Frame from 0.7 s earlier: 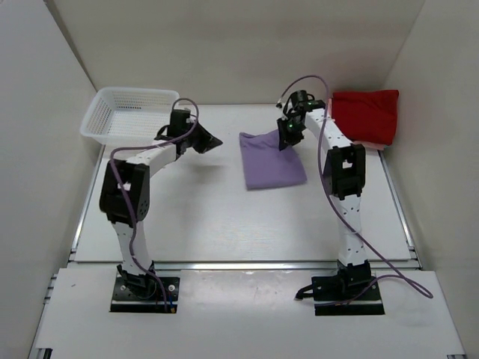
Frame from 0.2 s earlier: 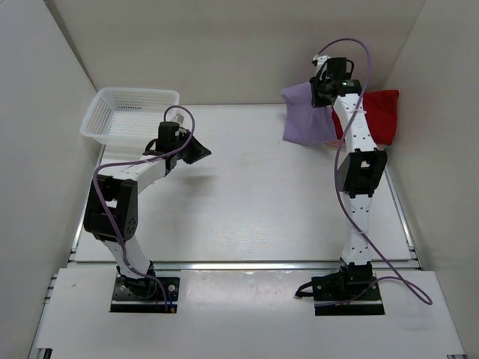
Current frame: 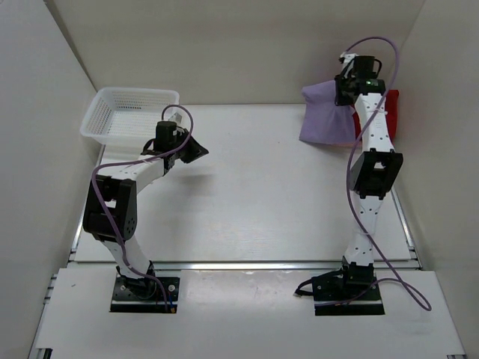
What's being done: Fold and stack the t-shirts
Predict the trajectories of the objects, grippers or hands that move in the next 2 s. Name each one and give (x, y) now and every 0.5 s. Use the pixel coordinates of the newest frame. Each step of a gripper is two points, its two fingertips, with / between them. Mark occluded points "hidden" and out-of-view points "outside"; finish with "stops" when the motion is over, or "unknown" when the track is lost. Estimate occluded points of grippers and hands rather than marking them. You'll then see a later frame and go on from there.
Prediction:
purple folded t-shirt: (328, 114) (347, 107) (361, 107) (364, 112) (364, 112)
robot's left gripper: (207, 152)/(208, 151) (207, 156)/(208, 155) (209, 157)/(209, 157) (200, 168)/(216, 158) (197, 173)/(216, 164)
robot's right gripper: (337, 101)/(339, 101) (363, 96)/(365, 95) (382, 86)/(384, 86) (363, 71)/(390, 67) (317, 132)/(344, 131)

